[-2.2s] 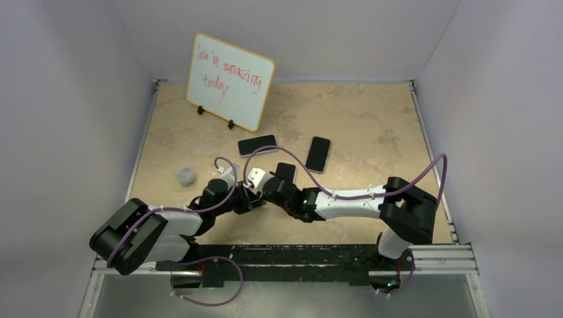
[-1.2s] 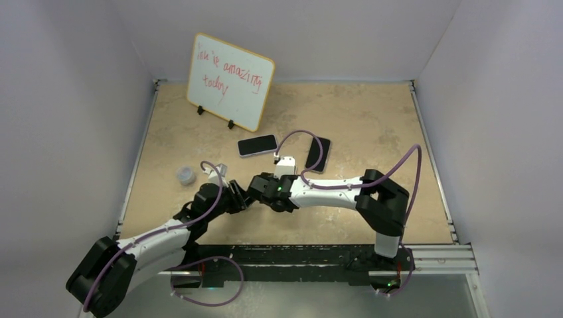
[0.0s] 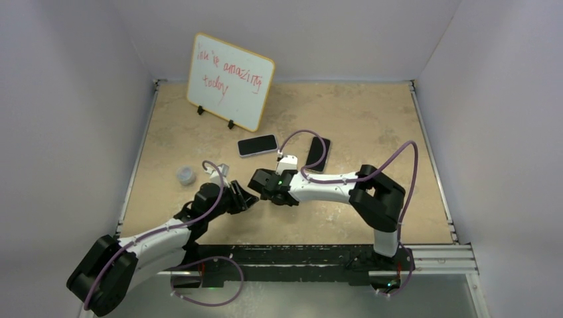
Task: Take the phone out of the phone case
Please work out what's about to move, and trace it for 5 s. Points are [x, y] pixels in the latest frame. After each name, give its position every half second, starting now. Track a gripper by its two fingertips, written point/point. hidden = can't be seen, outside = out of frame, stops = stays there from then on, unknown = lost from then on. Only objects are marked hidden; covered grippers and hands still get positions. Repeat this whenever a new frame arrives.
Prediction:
glossy black phone: hidden hidden hidden [277, 179] [275, 179] [274, 178] [274, 178] [275, 176] [277, 176] [284, 177] [293, 177]
robot's left gripper: [251, 199]/[257, 198] [254, 200]/[260, 199] [260, 196]/[265, 195] [262, 194]/[268, 194] [261, 191]/[266, 191] [260, 189]/[263, 189] [260, 188]/[262, 188] [254, 192]/[256, 192] [248, 196]/[248, 196] [247, 197]/[248, 197] [248, 197]/[253, 195]
robot's right gripper: [271, 192]/[291, 195] [270, 192]/[290, 195] [265, 190]/[284, 193] [264, 188]/[282, 193] [263, 188]/[280, 194] [261, 187]/[277, 194] [261, 184]/[276, 192] [267, 181]/[282, 188] [270, 191]/[286, 195] [281, 183]/[298, 182] [297, 176]/[315, 174]

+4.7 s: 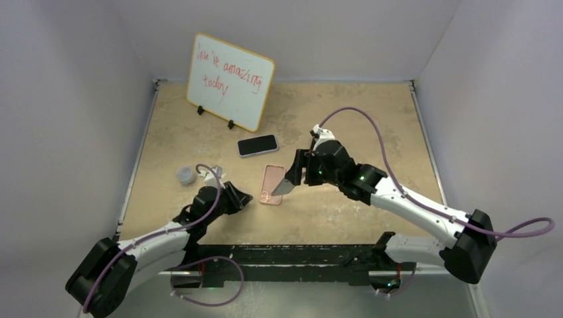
pink phone case: [273, 184] [273, 184] [273, 184] [273, 184] [273, 184] [273, 184] [273, 184] [273, 184] [276, 184] [286, 183] [297, 185]
glossy black phone: [289, 178] [298, 175] [302, 180] [304, 186] [304, 188] [304, 188] [304, 188] [304, 188] [304, 188] [310, 189] [321, 189]
robot's left gripper: [247, 197]/[251, 196] [248, 195]/[254, 193] [245, 188]/[254, 186] [228, 175]/[240, 174] [209, 170]/[225, 170] [196, 163]/[218, 162] [218, 155]/[242, 159] [220, 149]/[243, 151] [218, 149]/[242, 151] [225, 154]/[248, 157] [231, 140]/[253, 146]
robot's right gripper: [287, 175]/[305, 173] [300, 173]/[319, 170] [299, 178]/[316, 173] [312, 206]/[312, 206] [297, 202]/[304, 199] [318, 161]/[342, 162] [318, 166]/[342, 170] [283, 171]/[307, 167] [276, 183]/[299, 175] [307, 182]/[331, 175] [311, 180]/[334, 172]

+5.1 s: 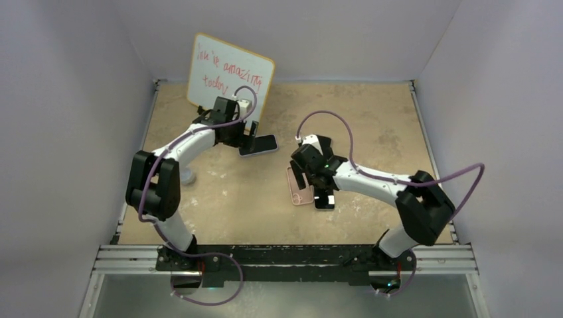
pink phone case: [300, 185] [300, 185] [300, 185] [300, 184] [301, 174] [331, 162] [366, 155] [369, 160] stops
robot's left gripper: [231, 141]/[253, 147] [232, 140]/[253, 147] [230, 140]/[252, 147] [231, 139]/[253, 146] [232, 139]/[253, 146] [232, 139]/[254, 146] [235, 139]/[256, 146] [247, 132]/[265, 146] [253, 130]/[267, 147] [256, 136]/[269, 152] [257, 141]/[270, 154]
robot's right gripper: [305, 180]/[329, 171] [291, 183]/[308, 178] [303, 182]/[310, 180] [306, 177]/[311, 176] [307, 176]/[308, 176] [346, 142]/[347, 142] [381, 158]/[383, 159] [369, 144]/[388, 155] [358, 141]/[379, 150] [356, 142]/[377, 151] [351, 145]/[372, 153]

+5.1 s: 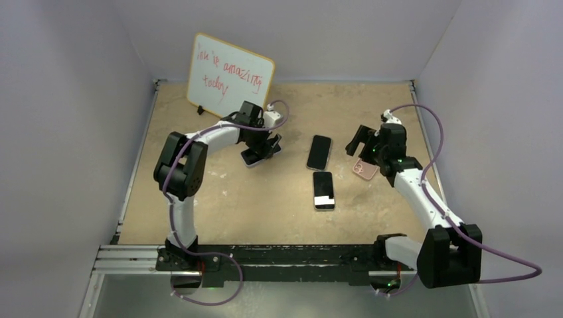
phone in lavender case: [261, 153] [269, 171] [272, 175] [271, 182] [275, 186] [284, 186] [289, 187] [291, 180] [293, 173] [293, 166] [289, 166]
robot's left gripper: [258, 145]/[273, 157] [260, 172]/[279, 181] [263, 167]/[284, 176] [265, 167]/[282, 175] [270, 174]/[285, 186] [285, 175]/[297, 191] [286, 177]/[296, 196] [272, 165]/[290, 180] [261, 175]/[276, 177] [275, 182]/[283, 179] [278, 174]/[280, 173]
robot's right gripper: [347, 147]/[368, 155] [328, 161]/[348, 166] [325, 164]/[346, 168] [320, 166]/[340, 170] [304, 171]/[318, 174] [294, 178]/[305, 181] [297, 178]/[298, 178] [303, 169]/[304, 169] [305, 166]/[306, 167] [309, 160]/[309, 160] [307, 161]/[307, 161]

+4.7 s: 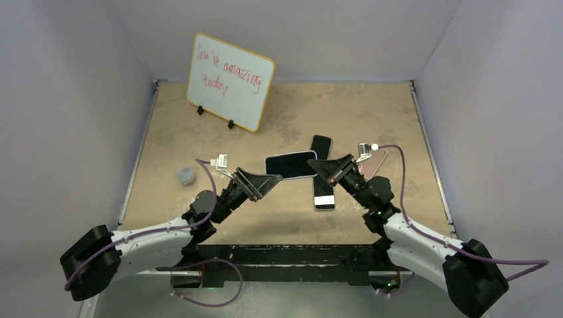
phone in lavender case: [291, 165] [287, 166] [283, 167] [279, 169] [275, 170] [276, 170] [279, 166] [283, 160] stops
robot's left gripper: [277, 177]/[281, 175] [280, 173]/[282, 173] [274, 174]/[274, 174] [262, 164]/[262, 164] [269, 172]/[269, 172] [269, 172]/[269, 172] [270, 165]/[269, 165] [275, 157]/[275, 157] stops
robot's right gripper: [308, 160]/[308, 161] [305, 162]/[305, 162] [302, 170]/[303, 170] [300, 177]/[302, 172] [299, 177]/[300, 172] [299, 178]/[300, 176] [299, 176]/[300, 173] [302, 179]/[302, 175] [295, 181]/[295, 181] [295, 191]/[296, 180] [292, 186]/[292, 178]

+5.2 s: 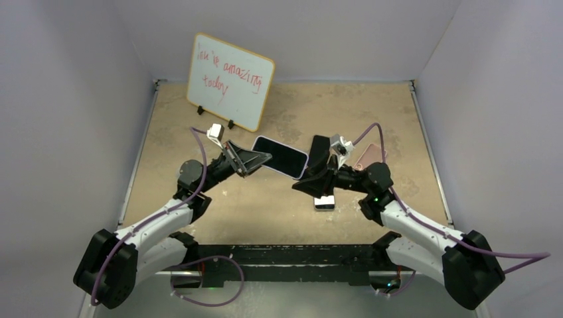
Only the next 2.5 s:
robot's right gripper: [292, 185]/[293, 177] [293, 182]/[294, 174] [293, 180]/[293, 175] [292, 178]/[292, 175] [291, 172]/[292, 169] [302, 172]/[306, 166]

